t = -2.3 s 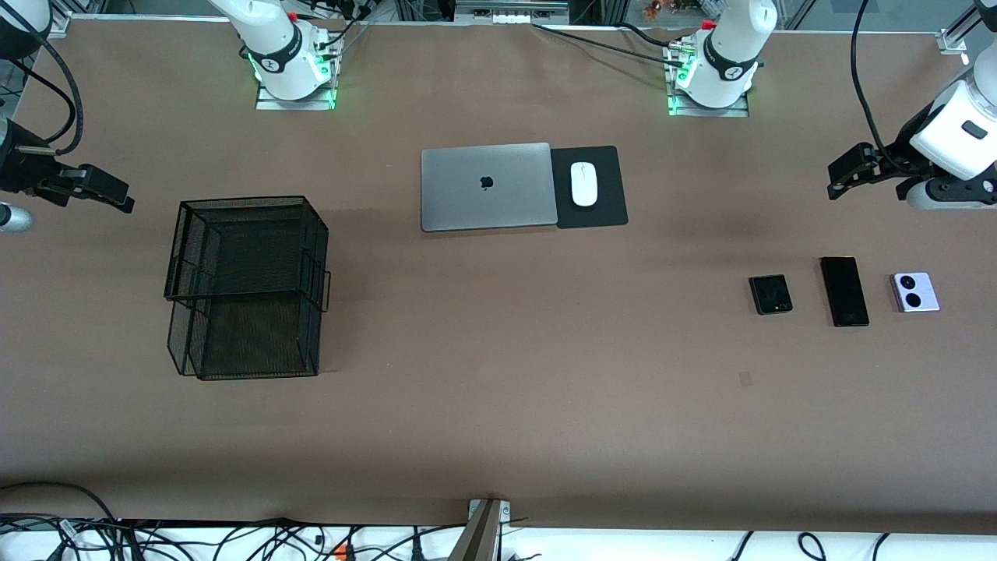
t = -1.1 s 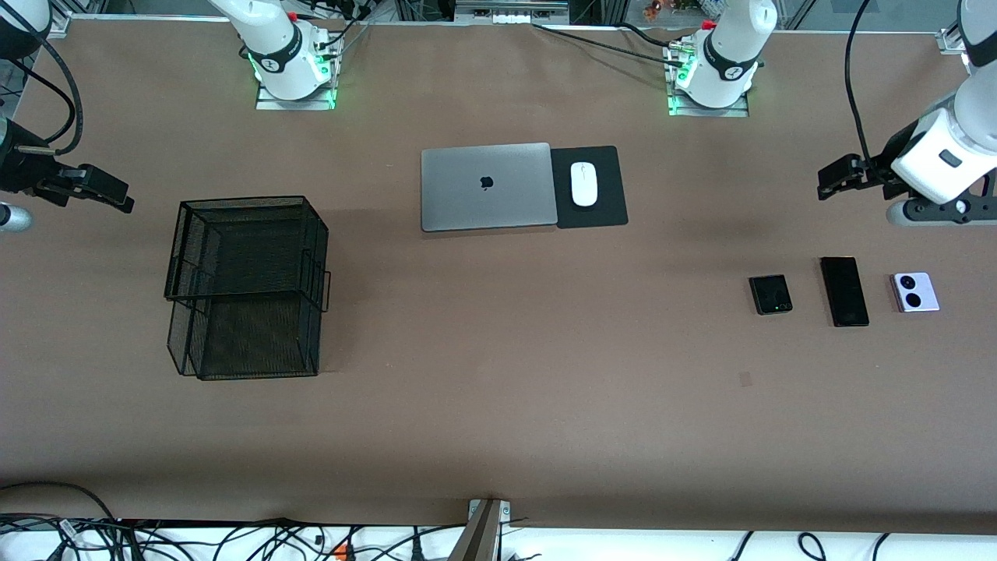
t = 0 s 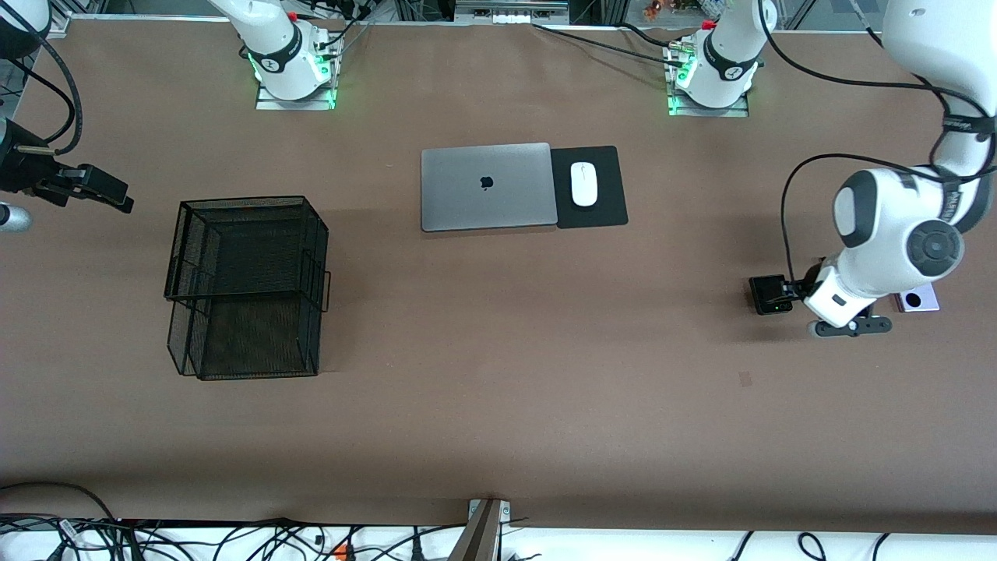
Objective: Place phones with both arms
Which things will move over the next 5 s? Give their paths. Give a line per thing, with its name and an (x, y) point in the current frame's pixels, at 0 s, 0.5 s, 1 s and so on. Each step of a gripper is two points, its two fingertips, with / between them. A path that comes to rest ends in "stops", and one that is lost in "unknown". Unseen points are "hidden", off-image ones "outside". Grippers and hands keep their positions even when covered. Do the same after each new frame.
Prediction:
robot's left gripper: (768, 298)/(812, 295) (754, 292)/(794, 291) (756, 293)/(796, 291) (754, 293)/(792, 290) (754, 293)/(785, 290) (756, 295)/(788, 293) (714, 302)/(752, 304) (587, 304)/(623, 308) (515, 304)/(547, 307) (508, 311)/(548, 314) (571, 314)/(617, 312)
robot's right gripper: (68, 201)/(128, 208) (68, 201)/(128, 208) (68, 201)/(128, 208) (68, 201)/(128, 208) (68, 201)/(128, 208) (68, 201)/(128, 208) (68, 201)/(128, 208) (68, 201)/(128, 208) (68, 201)/(127, 208) (69, 202)/(128, 208) (107, 212)/(167, 213)

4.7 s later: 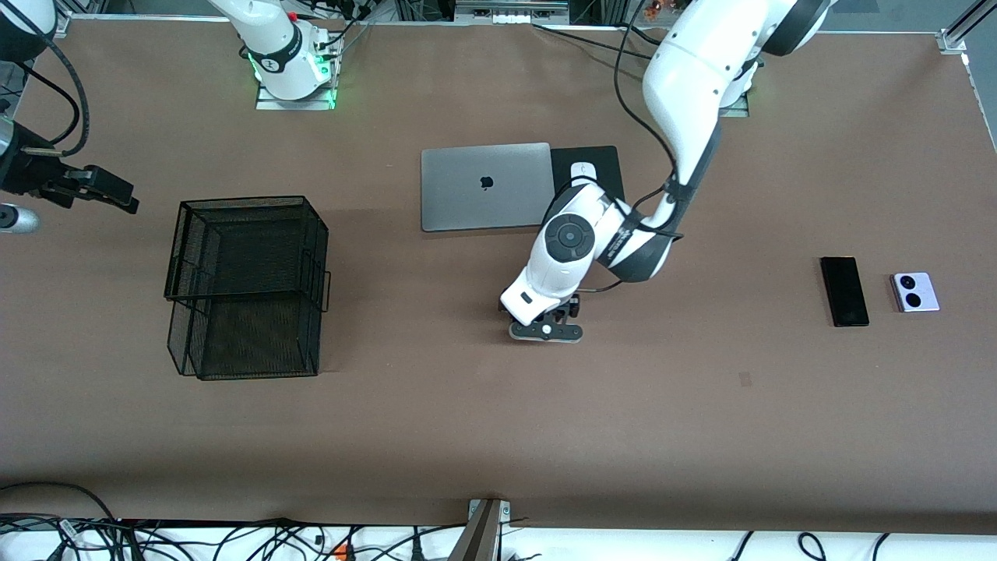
small square black folded phone: hidden (530, 316) (530, 316) (530, 316) (530, 316) (530, 316) (530, 316) (530, 316) (529, 317) (527, 318) (494, 302)
long black smartphone: (844, 291) (844, 291) hidden (844, 291) (844, 291) (844, 291) (844, 291) (844, 291) (842, 292) (839, 293) (792, 293)
robot's left gripper: (512, 313)/(554, 316) (635, 311)/(684, 308) (772, 307)/(821, 303) (825, 300)/(875, 300) (829, 297)/(873, 301) (822, 294)/(864, 298) (825, 290)/(866, 292) (822, 290)/(862, 291) (824, 291)/(857, 292) stops
robot's right gripper: (74, 203)/(133, 209) (133, 227)/(192, 225) (273, 249)/(328, 252) (434, 256)/(485, 267) (500, 258)/(547, 266) (500, 305)/(544, 310) (507, 320)/(549, 323) (504, 322)/(545, 324) (508, 320)/(548, 321) (512, 322)/(546, 322) (501, 316)/(536, 318)

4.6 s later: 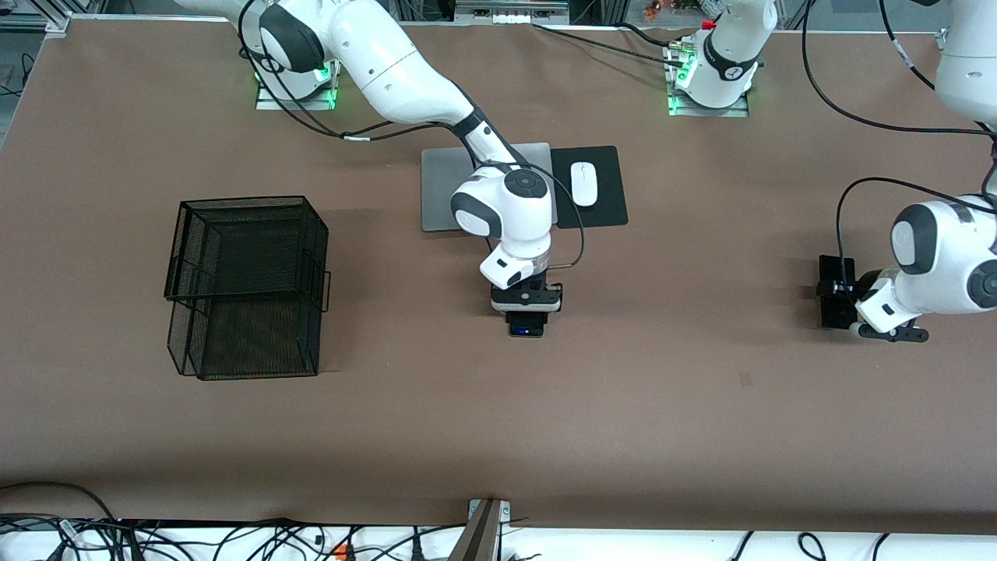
small square black folded phone: (527, 318) (483, 298) (440, 277) (342, 267) (224, 249) (192, 247) (206, 257) (209, 260) (209, 260) hidden (209, 260)
long black smartphone: (838, 293) (777, 293) (716, 293) (624, 302) (531, 296) hidden (522, 299) stops
robot's left gripper: (820, 291)/(853, 294) (808, 288)/(843, 290) (729, 290)/(767, 295) (601, 301)/(636, 308) (514, 296)/(547, 300) (503, 296)/(537, 299) (522, 313)/(563, 314) (655, 325)/(701, 321) (781, 321)/(823, 311) (874, 299)/(922, 292) (905, 292)/(950, 288)
robot's right gripper: (509, 322)/(543, 322) (496, 311)/(533, 313) (429, 290)/(473, 290) (312, 284)/(358, 282) (193, 249)/(236, 243) (165, 251)/(205, 245) (184, 264)/(222, 261) (176, 263)/(222, 258) (156, 261)/(208, 255) (295, 270)/(346, 274) (435, 271)/(483, 280)

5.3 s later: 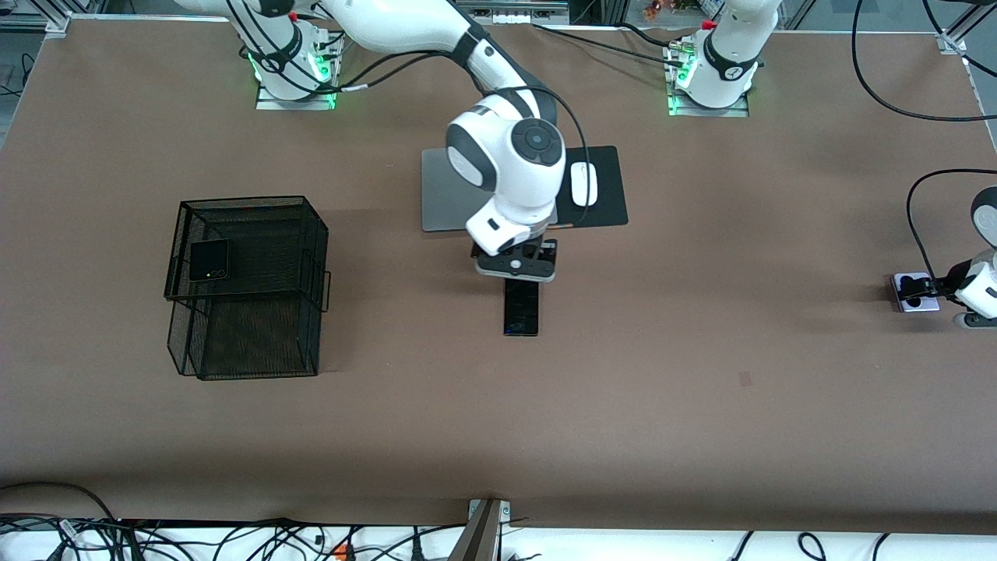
long black smartphone: (522, 299) (522, 299) (522, 299) (522, 299) (522, 299) (522, 299) (490, 291) (427, 276) (364, 260) (318, 250) (290, 243)
lilac folded phone: (914, 291) (914, 291) (914, 291) (913, 291) (922, 290) (922, 293) (855, 298) (732, 302) (610, 306) (547, 309) hidden
robot's left gripper: (902, 296)/(945, 295) (897, 295)/(938, 294) (892, 296)/(933, 295) (893, 296)/(928, 296) (897, 300)/(934, 301) (904, 290)/(945, 293) (860, 303)/(905, 310) (742, 308)/(782, 321) (588, 316)/(625, 324) (510, 308)/(545, 314) (504, 303)/(538, 308)
robot's right gripper: (487, 268)/(532, 274) (504, 288)/(547, 289) (502, 305)/(543, 304) (499, 306)/(540, 307) (500, 305)/(540, 307) (506, 307)/(539, 308) (502, 298)/(536, 301) (477, 269)/(516, 271) (376, 268)/(419, 267) (261, 247)/(303, 243) (239, 245)/(277, 240)

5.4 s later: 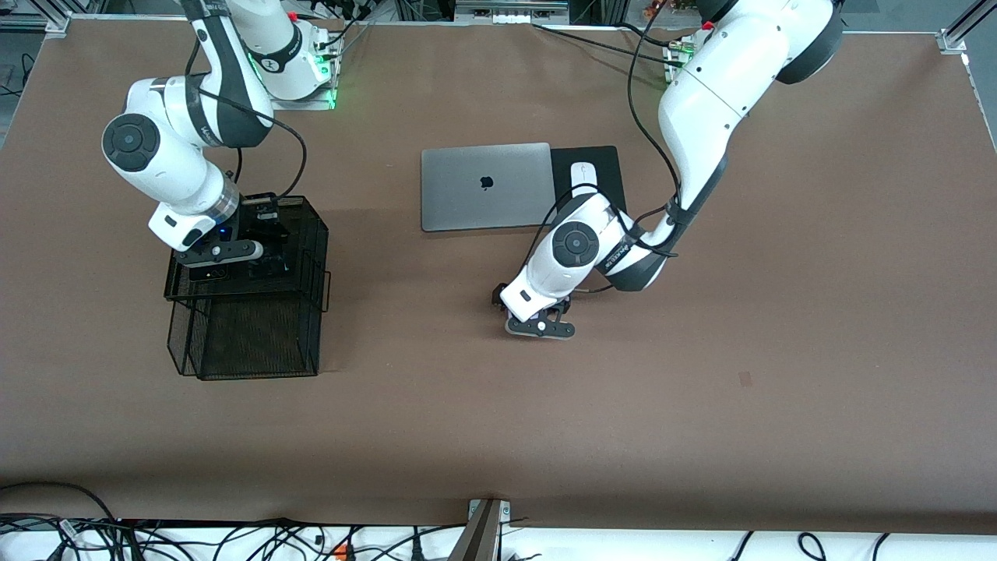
robot's left gripper: (503, 305)/(542, 310) (557, 316)/(603, 316) (695, 296)/(751, 294) (808, 232)/(873, 235) (864, 203)/(928, 202) (855, 202)/(920, 202) stops
robot's right gripper: (245, 245)/(281, 240) (241, 254)/(279, 251) (231, 247)/(277, 242) (268, 241)/(319, 243) (415, 247)/(462, 259) (489, 264)/(532, 272) (499, 283)/(540, 289) (504, 298)/(545, 301) stops

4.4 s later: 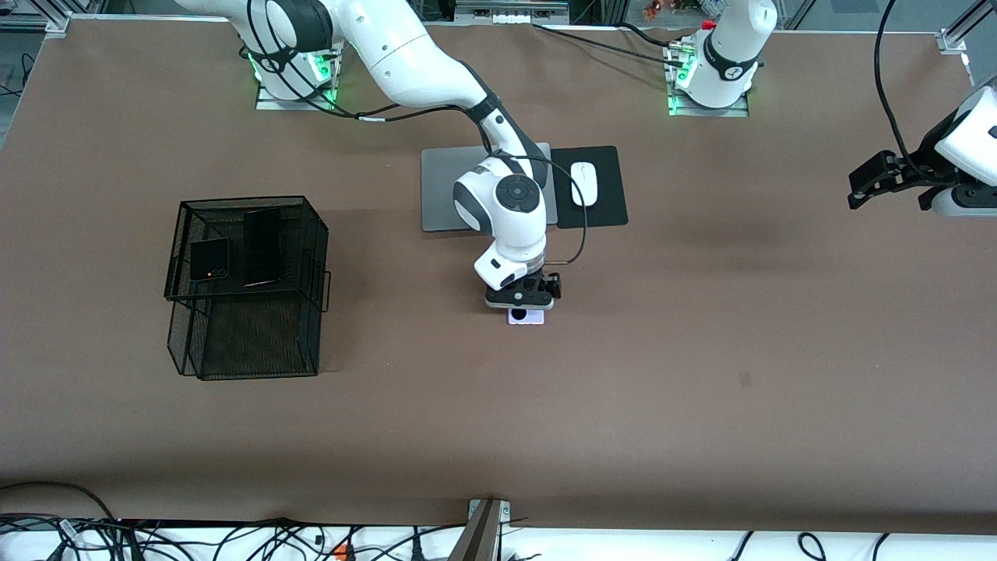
lilac folded phone: (525, 304) (525, 304) (525, 297) (524, 286) (467, 267) (335, 294) (239, 328) (230, 345) (251, 346) (258, 344) (259, 344)
robot's right gripper: (504, 302)/(544, 305) (506, 303)/(543, 305) (503, 299)/(538, 302) (504, 282)/(540, 285) (445, 264)/(489, 266) (304, 294)/(353, 287) (177, 323)/(224, 309) (212, 347)/(252, 340) (233, 343)/(271, 341) (234, 342)/(277, 341) (205, 333)/(252, 331)

